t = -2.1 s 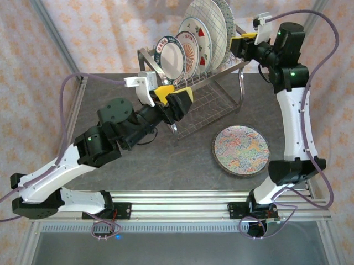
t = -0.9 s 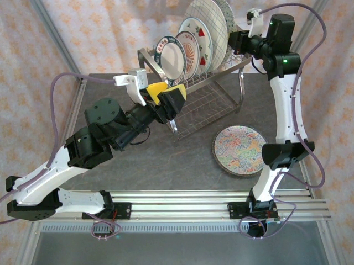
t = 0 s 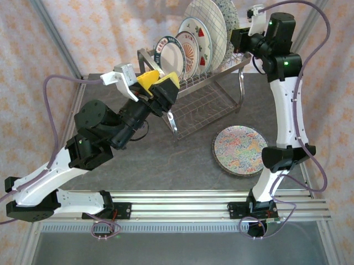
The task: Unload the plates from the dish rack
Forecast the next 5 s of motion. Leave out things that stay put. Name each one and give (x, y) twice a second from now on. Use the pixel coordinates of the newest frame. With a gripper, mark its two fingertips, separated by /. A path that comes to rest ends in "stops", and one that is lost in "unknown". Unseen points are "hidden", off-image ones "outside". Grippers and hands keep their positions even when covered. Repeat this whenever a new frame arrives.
blue speckled plate: (218, 27) (225, 22) (241, 16) (267, 18) (292, 42) (292, 74) (280, 92) (276, 97) (271, 101) (264, 105) (254, 116)
robot's left gripper: (157, 71)/(174, 73) (161, 70)/(177, 72) (177, 75)/(193, 76) (210, 86)/(223, 84) (227, 98)/(237, 90) (240, 113)/(247, 100) (248, 119)/(252, 108) (248, 119)/(251, 111) (248, 115)/(248, 115) (243, 120)/(243, 119) (236, 123)/(236, 122)
robot's right gripper: (231, 32)/(232, 32) (241, 25)/(241, 25) (259, 18)/(259, 18) (288, 26)/(288, 26) (309, 60)/(309, 61) (304, 93)/(304, 93) (291, 109)/(292, 109) (284, 113)/(284, 114) (282, 118)/(282, 118) (280, 114)/(284, 129) (281, 113)/(289, 128)

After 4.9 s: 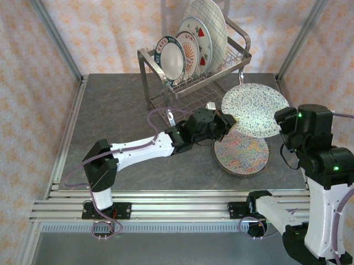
blue speckled plate: (256, 110) (246, 137) (244, 143) (243, 146) (243, 147) (243, 148) stops
robot's left gripper: (236, 120)/(237, 120) (227, 142)/(227, 142) (227, 148)/(227, 148) (227, 149)/(227, 149) (226, 149)/(227, 149) (226, 151)/(226, 151) (223, 153)/(227, 150) (220, 153)/(227, 150) (217, 154)/(224, 152) (216, 153)/(223, 151) (214, 148)/(222, 147)
robot's right gripper: (282, 114)/(289, 129) (272, 116)/(283, 129) (266, 121)/(278, 133) (265, 121)/(276, 133) (264, 121)/(275, 132) (263, 120)/(275, 132) (262, 120)/(274, 132) (262, 120)/(274, 132) (262, 120)/(274, 131) (262, 119)/(273, 131) (260, 108)/(272, 118)

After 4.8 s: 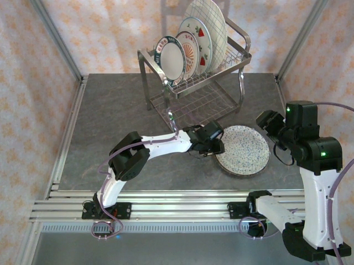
cream plaid plate: (205, 35) (205, 35) (205, 35) (205, 35) (205, 35) (206, 35) (207, 33) (217, 28) (232, 21) (252, 20) (275, 37)
robot's left gripper: (214, 152)/(221, 150) (220, 130)/(229, 130) (187, 97)/(202, 96) (159, 82)/(177, 81) (157, 82)/(175, 81) (156, 81)/(175, 81) (154, 78)/(173, 78) (157, 77)/(176, 76) (176, 78)/(194, 78) (194, 75)/(209, 74) (213, 84)/(225, 78)
robot's right gripper: (262, 119)/(273, 130) (252, 77)/(265, 82) (230, 49)/(244, 48) (223, 41)/(234, 39) (216, 39)/(224, 37) (216, 38)/(218, 37) (217, 37)/(218, 37) (222, 32)/(223, 32) (237, 25)/(238, 25) (267, 21)/(268, 21) (288, 42)/(290, 43)

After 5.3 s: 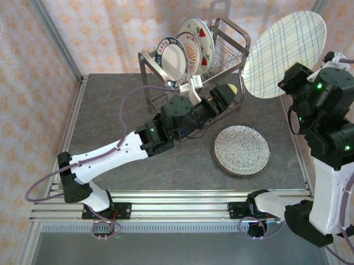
cream plaid plate: (284, 55) (286, 81) (274, 90) (266, 94) (265, 95) (264, 102) (257, 123) (248, 140) (245, 143) (244, 145) (243, 146)
robot's left gripper: (226, 97)/(234, 88) (237, 112)/(242, 100) (242, 114)/(245, 104) (243, 113)/(244, 109) (242, 109)/(242, 109) (243, 115)/(243, 115) (239, 132)/(239, 132) (230, 145)/(231, 145) (228, 147)/(228, 147) (227, 149)/(227, 149) (227, 151)/(227, 151)
robot's right gripper: (296, 66)/(297, 67) (295, 91)/(296, 92) (285, 100)/(285, 101) (277, 102)/(277, 103) (274, 97)/(278, 110) (288, 103)/(298, 121) (285, 105)/(298, 120) (273, 109)/(287, 122) (268, 112)/(281, 124) (266, 114)/(280, 126) (265, 113)/(279, 125)

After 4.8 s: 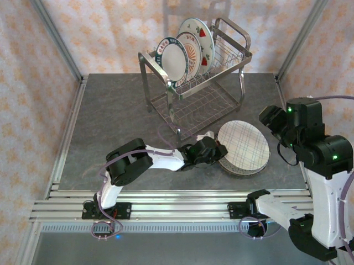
robot's left gripper: (227, 150)/(227, 150) (227, 151)/(227, 151) (224, 153)/(228, 151) (220, 156)/(225, 153) (217, 157)/(223, 154) (214, 154)/(223, 151) (216, 120)/(226, 119) (151, 75)/(162, 72) (134, 73)/(145, 69) (131, 66)/(143, 63) (131, 64)/(143, 61)
robot's right gripper: (266, 113)/(279, 125) (265, 112)/(278, 124) (263, 112)/(277, 124) (263, 112)/(276, 123) (262, 112)/(276, 124) (259, 105)/(273, 115) (236, 72)/(251, 74) (210, 59)/(224, 55) (207, 52)/(220, 49) (205, 50)/(215, 48) (204, 50)/(209, 49)

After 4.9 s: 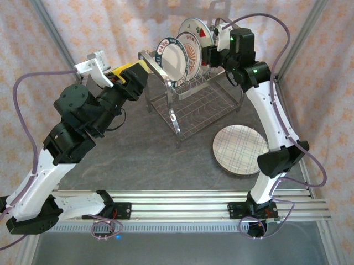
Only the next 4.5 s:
watermelon pattern plate: (196, 47) (196, 47) (195, 46) (196, 42) (208, 34) (224, 24) (240, 15) (257, 18) (252, 25) (244, 28)
robot's left gripper: (131, 64)/(142, 61) (131, 64)/(143, 61) (130, 64)/(142, 61) (131, 66)/(143, 63) (141, 66)/(153, 64) (167, 65)/(178, 61) (199, 65)/(209, 56) (221, 66)/(229, 53) (227, 59)/(233, 45) (228, 52)/(229, 49)
robot's right gripper: (204, 50)/(211, 49) (206, 48)/(209, 48) (205, 47)/(208, 47) (206, 45)/(208, 45) (212, 33)/(215, 33) (224, 29)/(226, 28) (253, 22)/(255, 23) (273, 28)/(275, 30) (262, 37)/(264, 39) (257, 39)/(258, 41)

